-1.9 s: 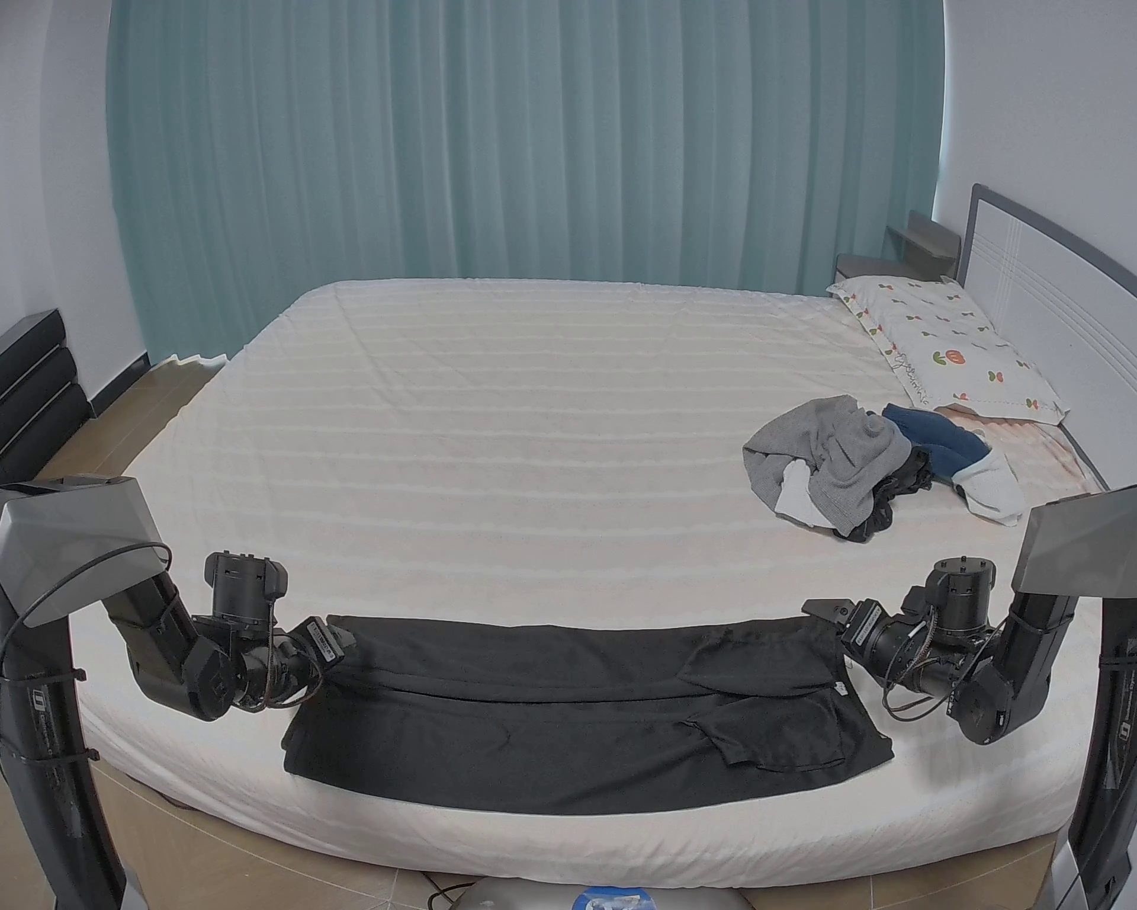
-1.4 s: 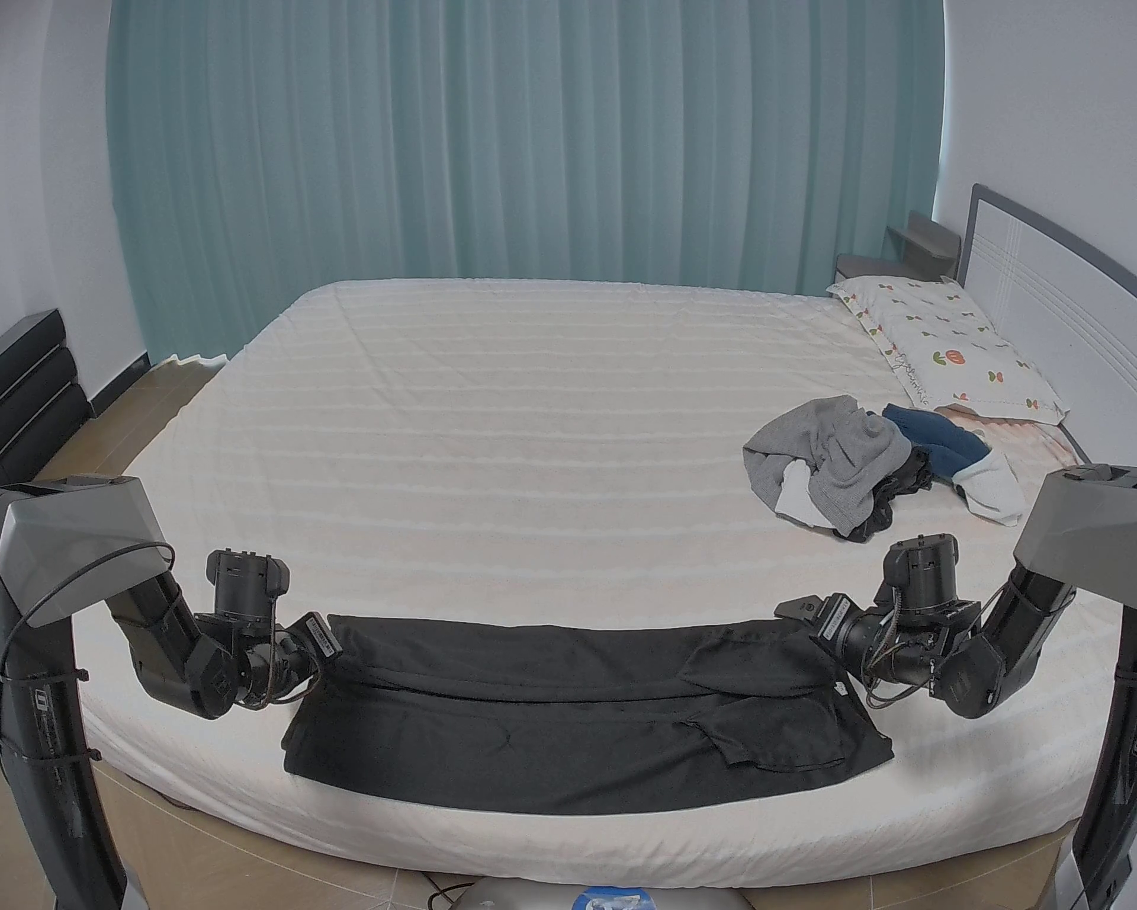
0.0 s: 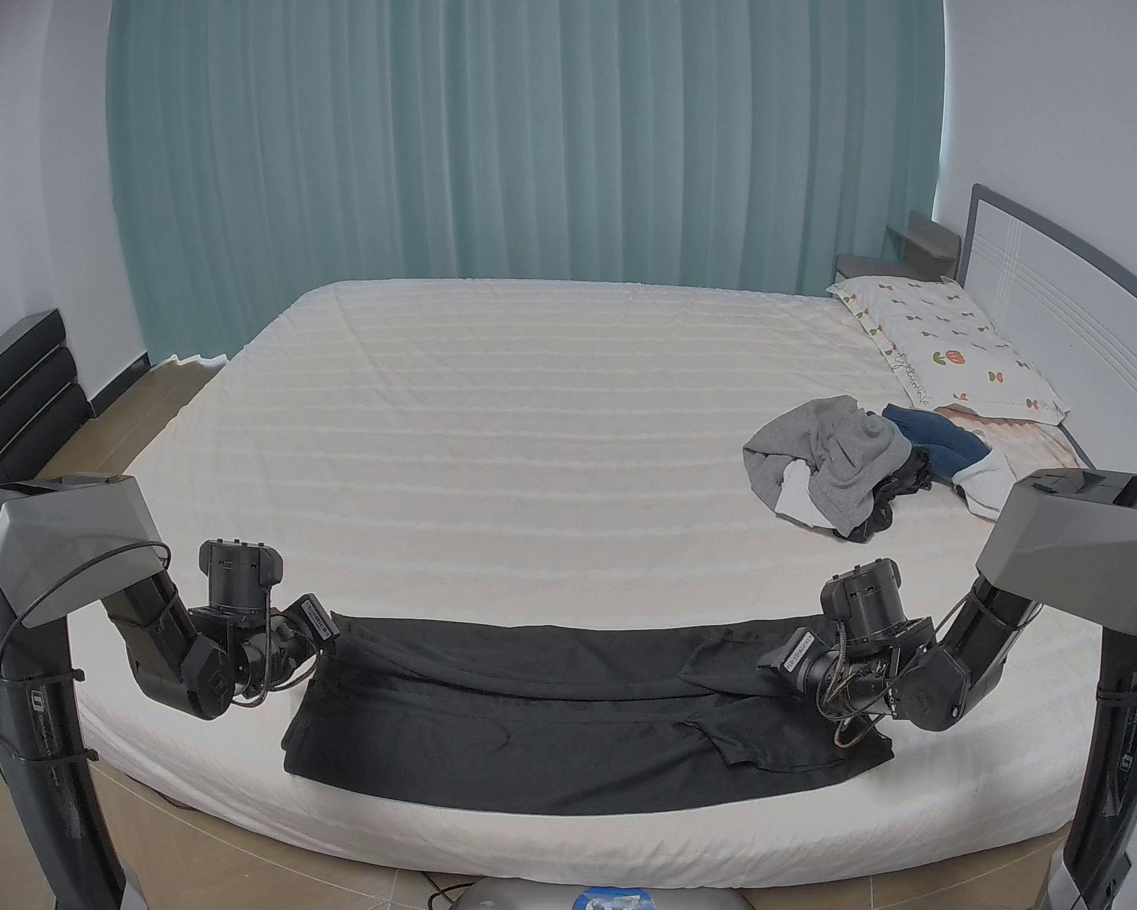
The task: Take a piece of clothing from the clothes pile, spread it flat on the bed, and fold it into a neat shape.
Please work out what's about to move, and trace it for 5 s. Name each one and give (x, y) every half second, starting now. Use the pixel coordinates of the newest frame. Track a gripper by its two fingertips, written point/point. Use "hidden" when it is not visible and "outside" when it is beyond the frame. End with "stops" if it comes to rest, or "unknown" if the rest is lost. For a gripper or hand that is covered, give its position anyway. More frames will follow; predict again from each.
robot's left gripper: (318, 629)/(321, 627) (312, 586)/(315, 583) (310, 610)/(313, 608) (316, 661)/(319, 660) (310, 684)/(314, 684) (303, 691)/(314, 689) (264, 674)/(333, 657) (293, 631)/(345, 587) (327, 635)/(371, 602) (337, 625)/(340, 623) (329, 628)/(332, 626)
robot's right gripper: (770, 663)/(792, 684) (787, 616)/(790, 620) (796, 608)/(799, 611) (803, 663)/(806, 665) (805, 667)/(808, 669) (805, 676)/(809, 678) (798, 613)/(853, 653) (810, 573)/(852, 624) (812, 588)/(852, 639) (805, 588)/(846, 638) (820, 616)/(826, 624)

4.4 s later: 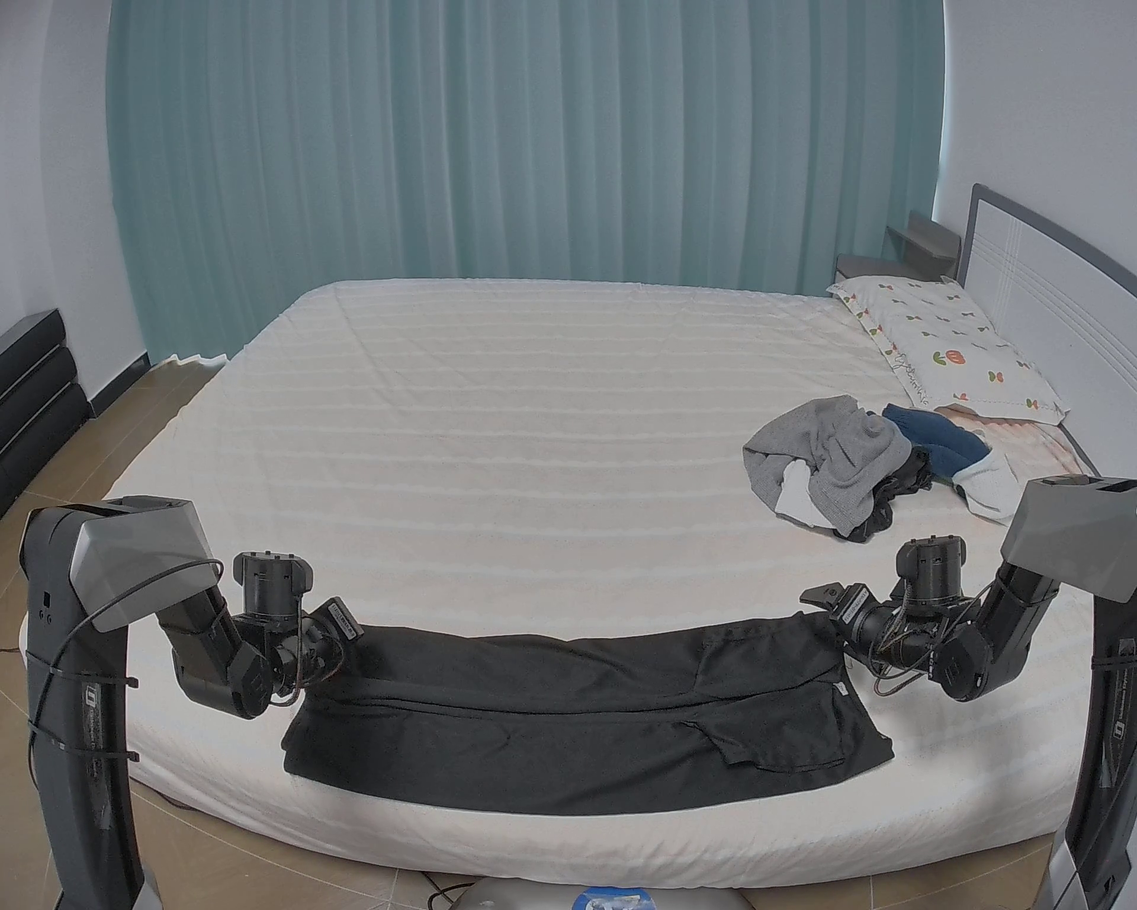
black trousers: (588, 718) (588, 717) (588, 715) (588, 715) (588, 715) (588, 711) (588, 695) stops
robot's left gripper: (341, 626)/(344, 624) (331, 628)/(334, 625) (323, 624)/(326, 622) (323, 626)/(325, 624) (301, 650)/(349, 605) (284, 625)/(331, 576) (281, 693)/(330, 644) (284, 727)/(335, 682) (291, 729)/(321, 709) (294, 726)/(304, 720) (269, 714)/(322, 672)
robot's right gripper: (807, 588)/(847, 639) (811, 607)/(831, 631) (837, 606)/(839, 609) (840, 604)/(841, 606) (826, 590)/(846, 617) (836, 580)/(874, 634) (839, 607)/(870, 669) (837, 640)/(867, 697) (834, 650)/(864, 706) stops

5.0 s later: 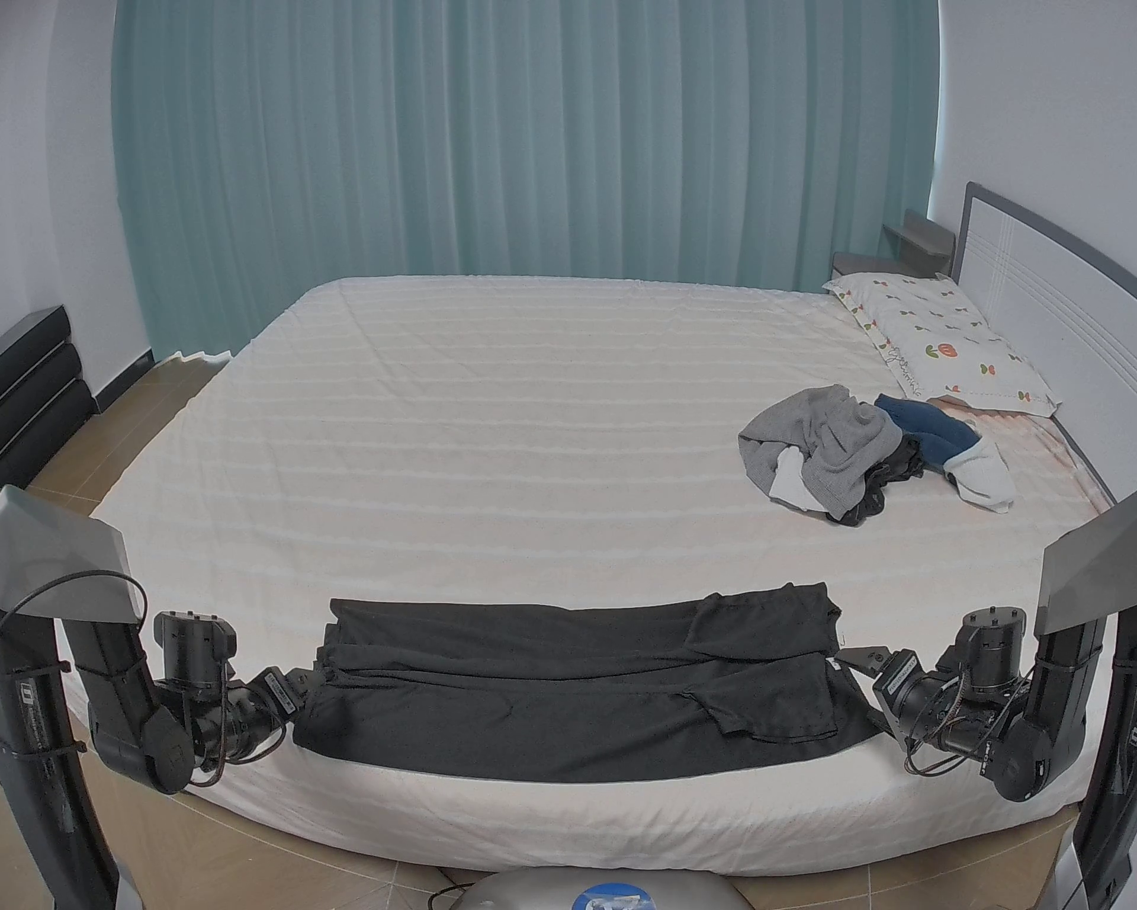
black trousers: (588, 688) (588, 688) (588, 688) (588, 688) (588, 688) (588, 688) (579, 686) (568, 684) (557, 681) (542, 676) (536, 668)
robot's left gripper: (269, 714)/(322, 672) (296, 657)/(352, 618) (307, 662)/(373, 645) (319, 670)/(385, 655) (313, 645)/(379, 629) (320, 657)/(385, 641) (350, 655)/(362, 652) (333, 646)/(339, 644) (290, 613)/(295, 611) (288, 601)/(294, 599) (309, 591)/(314, 587)
robot's right gripper: (842, 649)/(872, 706) (838, 653)/(868, 710) (832, 662)/(863, 717) (828, 666)/(859, 721) (825, 669)/(858, 723) (825, 669)/(858, 723) (825, 669)/(858, 723) (826, 669)/(858, 723) (831, 666)/(863, 721) stops

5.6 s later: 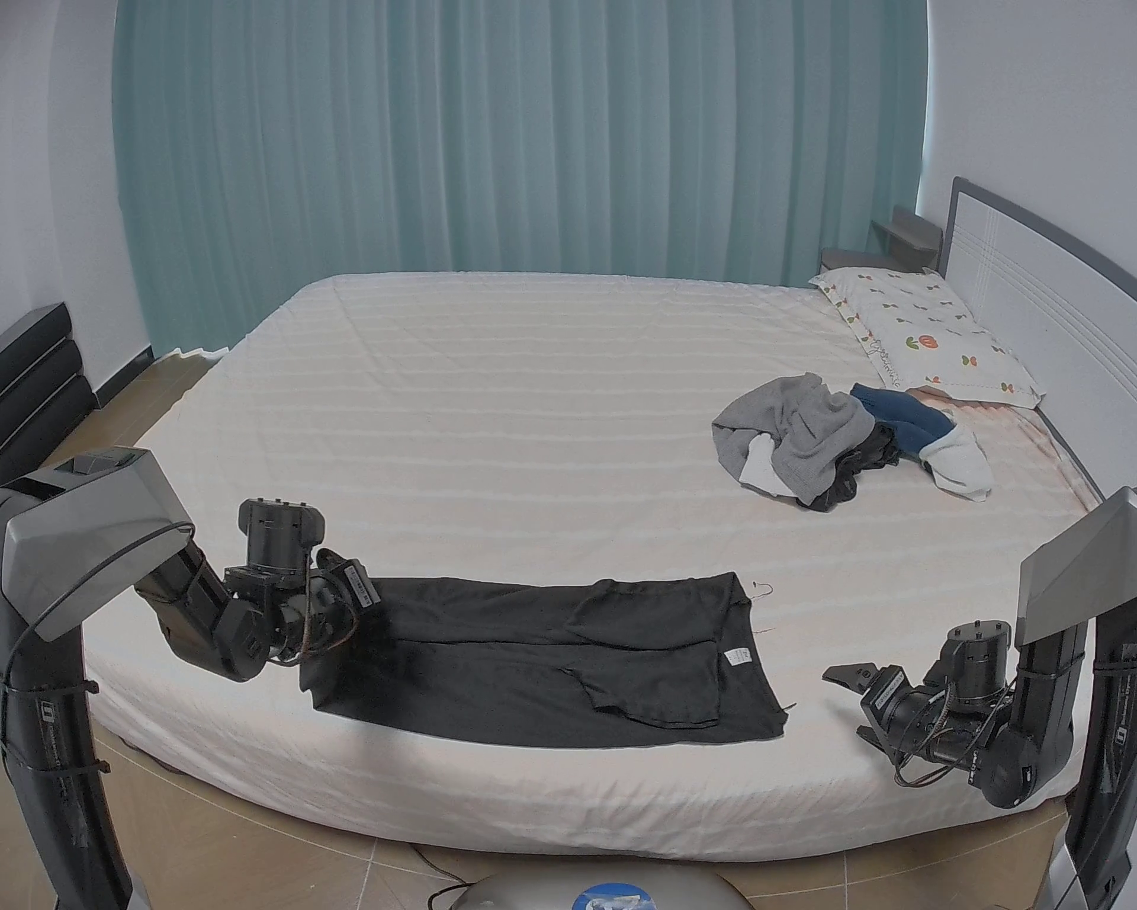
black trousers: (535, 658) (498, 659) (462, 661) (451, 672) (453, 674) (454, 661) (456, 649) (484, 646) (552, 647) (625, 648) (654, 652)
robot's left gripper: (360, 592)/(366, 588) (433, 570)/(440, 567) (499, 575)/(507, 572) (532, 606)/(548, 600) (484, 620)/(562, 586) (393, 641)/(458, 589) (369, 649)/(412, 583) (347, 648)/(383, 580) (333, 649)/(366, 580) stops
robot's right gripper: (832, 666)/(863, 722) (829, 670)/(859, 725) (826, 674)/(857, 728) (824, 677)/(856, 730) (824, 678)/(856, 731) (824, 678)/(856, 731) (824, 678)/(856, 732) (824, 669)/(855, 723) (805, 651)/(842, 701) (745, 639)/(807, 671) (735, 630)/(807, 648)

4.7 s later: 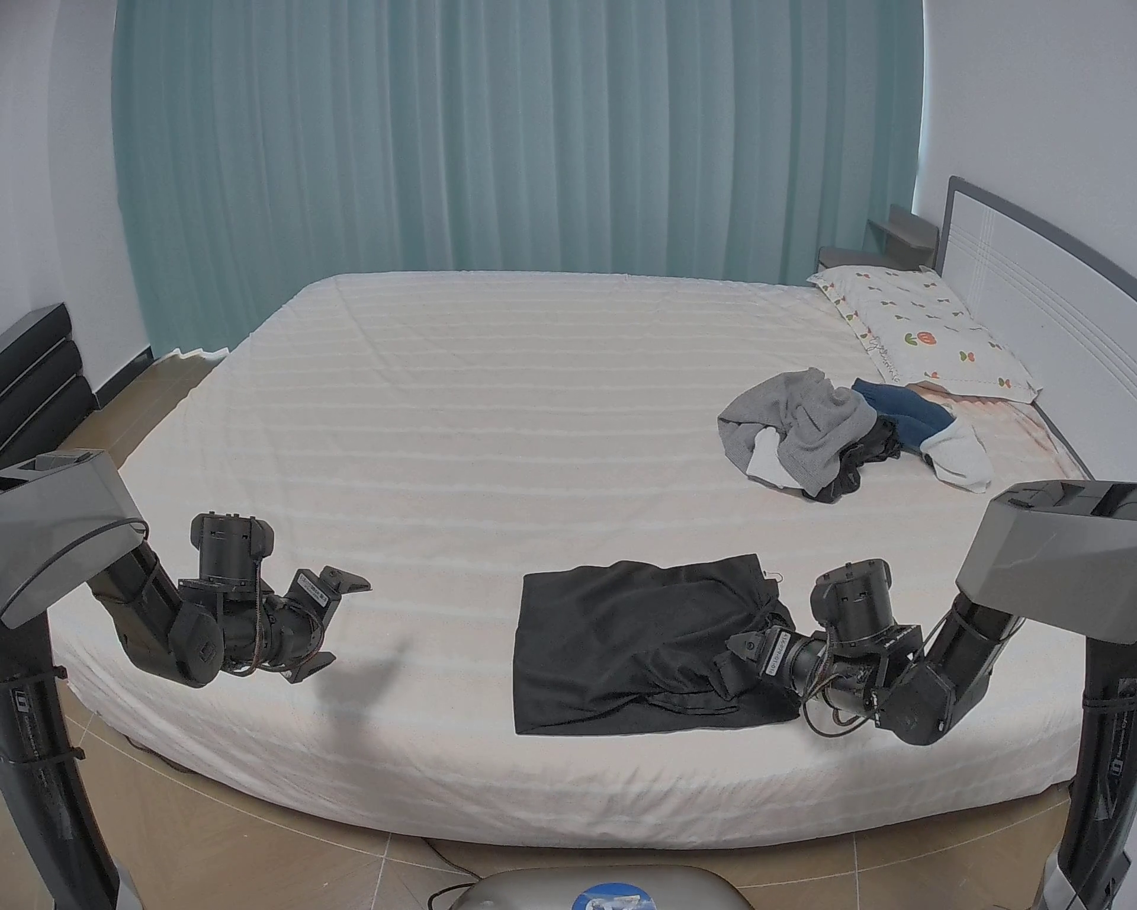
black trousers: (654, 649) (654, 654) (656, 654) (657, 655) (660, 668) (663, 694) stops
robot's right gripper: (740, 631)/(809, 655) (734, 643)/(807, 658) (794, 692)/(865, 701) (827, 658)/(890, 675) (788, 576)/(845, 608) (739, 573)/(792, 605) (764, 589)/(767, 591) (788, 587)/(790, 589) (793, 586)/(804, 598) (786, 612)/(830, 655) (778, 685)/(827, 710)

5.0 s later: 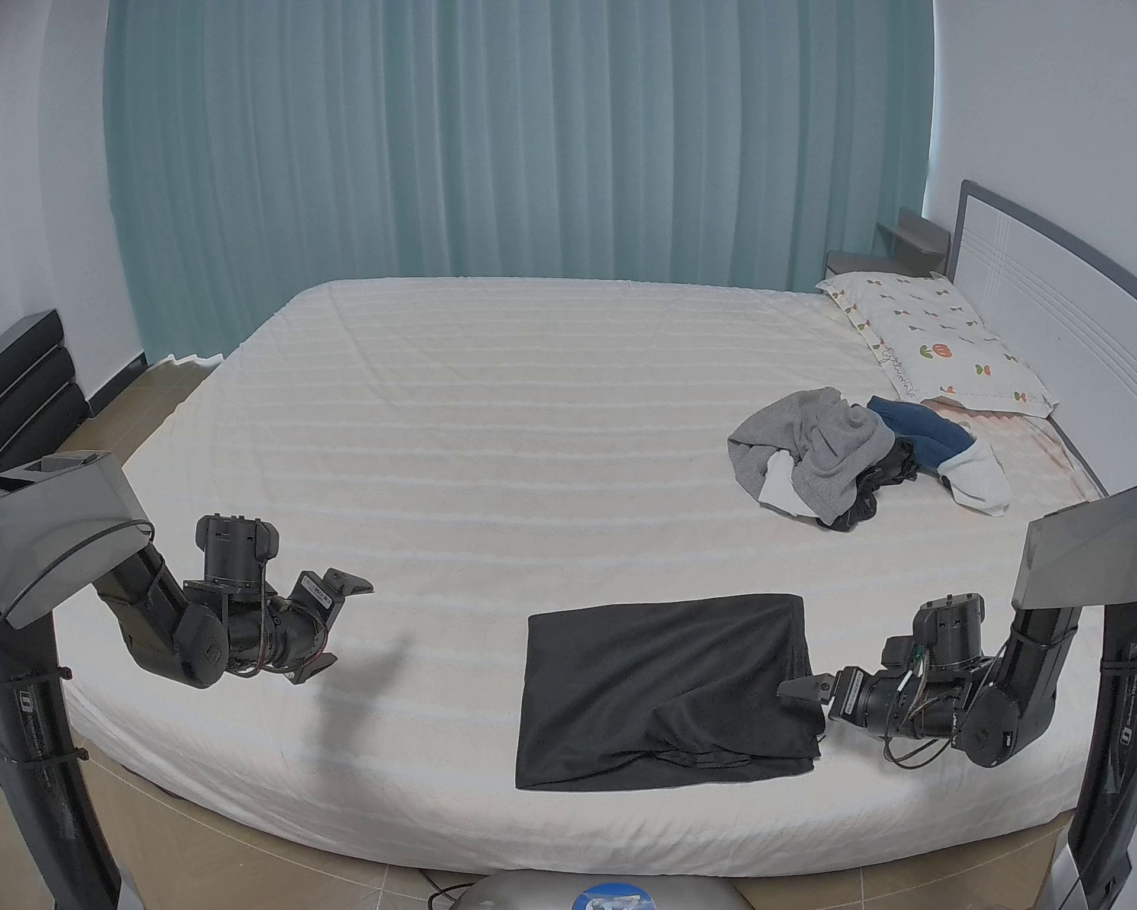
robot's right gripper: (778, 685)/(827, 710) (799, 719)/(805, 721) (814, 726)/(818, 727) (825, 731)/(829, 731) (806, 661)/(854, 680) (777, 583)/(817, 624) (797, 595)/(800, 599) (808, 594)/(810, 597) (806, 597)/(813, 604) (821, 585)/(852, 644) (846, 578)/(863, 644)

